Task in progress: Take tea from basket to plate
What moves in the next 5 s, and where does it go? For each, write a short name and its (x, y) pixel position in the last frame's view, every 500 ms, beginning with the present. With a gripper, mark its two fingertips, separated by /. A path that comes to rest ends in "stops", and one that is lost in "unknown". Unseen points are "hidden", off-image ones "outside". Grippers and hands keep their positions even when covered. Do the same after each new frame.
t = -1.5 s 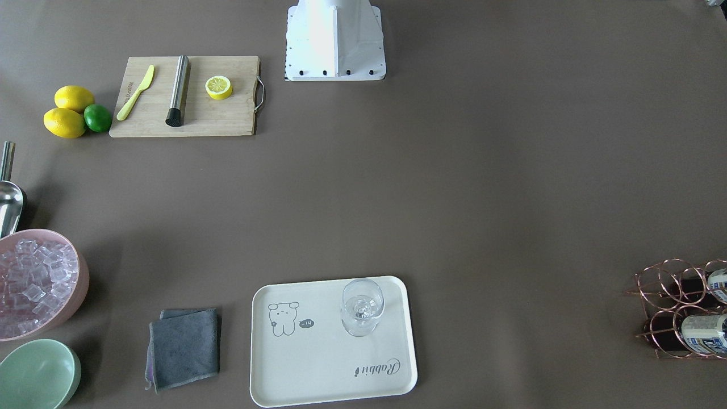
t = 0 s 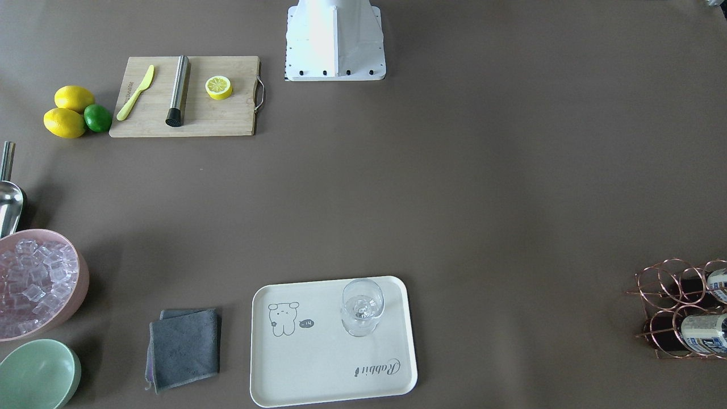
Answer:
copper wire basket: (693, 309) (662, 256) (631, 203) (564, 161) (475, 126) (414, 110) (382, 113) (353, 117) (347, 130) (342, 142) (347, 153)
tea bottle with white cap: (699, 333) (657, 280) (615, 227) (538, 184) (440, 147) (376, 130) (345, 132) (317, 136) (311, 149) (304, 162) (307, 174)
tea bottle with white cap: (713, 287) (678, 233) (643, 178) (571, 135) (476, 99) (414, 84) (383, 89) (356, 95) (349, 107) (343, 120) (345, 131)
tea bottle with white cap: hidden hidden (689, 201) (629, 177) (530, 138) (465, 122) (431, 128) (400, 136) (395, 148) (390, 160) (393, 167)
robot's left gripper: outside outside outside (618, 108)/(623, 119) (503, 63)/(507, 73) (435, 17)/(438, 28) (400, 29)/(402, 40) (384, 63)/(386, 74) (364, 87)/(365, 98) (362, 94)/(364, 106) (358, 91)/(359, 102)
robot's right gripper: outside outside outside outside (5, 191)/outside (49, 178)/(3, 213) (95, 173)/(56, 216) (167, 180)/(138, 226) (185, 186)/(158, 230) (203, 180)/(181, 222) (213, 169)/(192, 211)

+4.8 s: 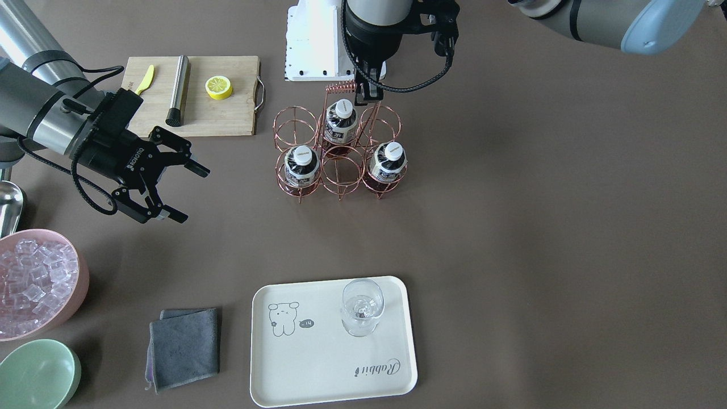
copper wire basket: (340, 149) (355, 157) (347, 153) (341, 147) stops
tea bottle with white cap: (301, 169) (313, 179) (305, 173) (299, 167) (299, 165) (299, 164) (299, 164) (298, 163) (296, 159) (294, 154) (285, 149)
tea bottle with white cap: (340, 126) (351, 136) (343, 130) (336, 125) (334, 122) stops
tea bottle with white cap: (387, 166) (399, 169) (391, 166) (385, 161) (384, 154) stops
robot's left gripper: (361, 93)/(362, 105) (354, 89)/(355, 100) (353, 90)/(353, 101) (346, 84)/(347, 95) (341, 81)/(342, 92) stops
robot's right gripper: (208, 177)/(187, 218) (226, 155)/(207, 197) (250, 145)/(233, 187) (266, 134)/(252, 175) (287, 122)/(274, 163) (302, 120)/(291, 158) (307, 127)/(296, 162) (309, 133)/(302, 156) (308, 134)/(304, 149) (304, 127)/(299, 143) (293, 110)/(286, 127)

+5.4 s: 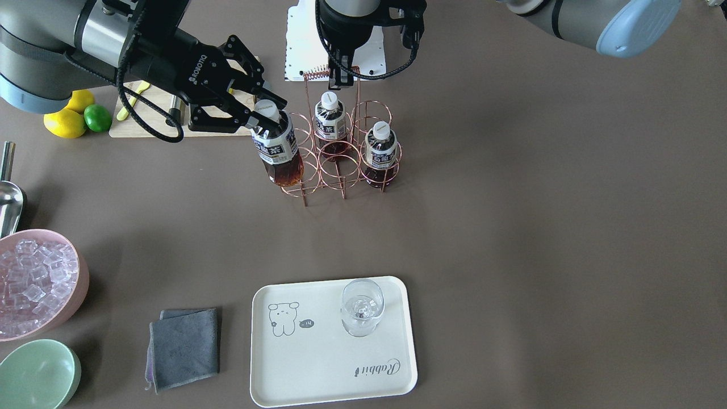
copper wire basket: (338, 143) (350, 152) (362, 161) (380, 171) (462, 184) (545, 198) (617, 213) (642, 238) (667, 262) (684, 294) (687, 304)
tea bottle with white cap: (276, 144) (269, 209) (261, 275) (255, 334) (264, 329) (273, 324) (280, 321) (279, 327) (278, 332) stops
tea bottle with white cap: (329, 122) (345, 130) (360, 138) (381, 147) (467, 160) (553, 174) (629, 190) (659, 214) (689, 239) (707, 269) (711, 276)
tea bottle with white cap: (381, 151) (395, 163) (410, 175) (432, 187) (519, 203) (606, 220) (680, 239) (700, 263) (719, 288) hidden hidden
robot's left gripper: (336, 78)/(336, 89) (337, 78)/(337, 89) (358, 90)/(359, 101) (405, 97)/(407, 109) (506, 105)/(509, 117) (629, 126)/(632, 139) (726, 162)/outside outside outside outside outside
robot's right gripper: (284, 108)/(277, 127) (260, 180)/(250, 199) (245, 281)/(230, 299) (263, 314)/(246, 332) (282, 307)/(266, 323) (289, 301)/(275, 317) (290, 298)/(271, 319) (289, 286)/(245, 331) (252, 298)/(205, 350) (163, 282)/(119, 334) (39, 241)/(1, 275)

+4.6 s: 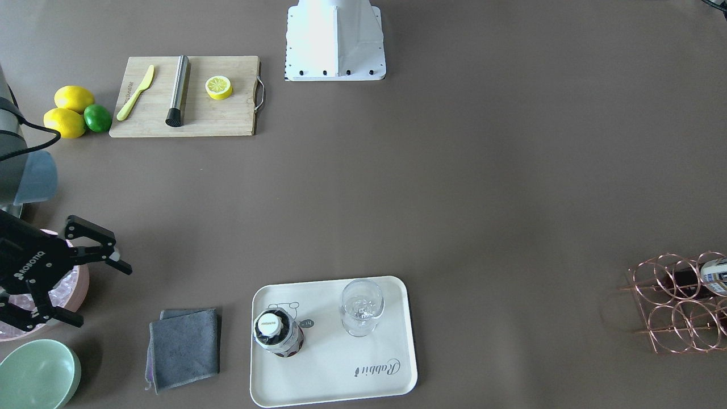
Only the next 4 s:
robot's right gripper: (129, 273)/(85, 321) (14, 236)/outside outside outside outside outside stops

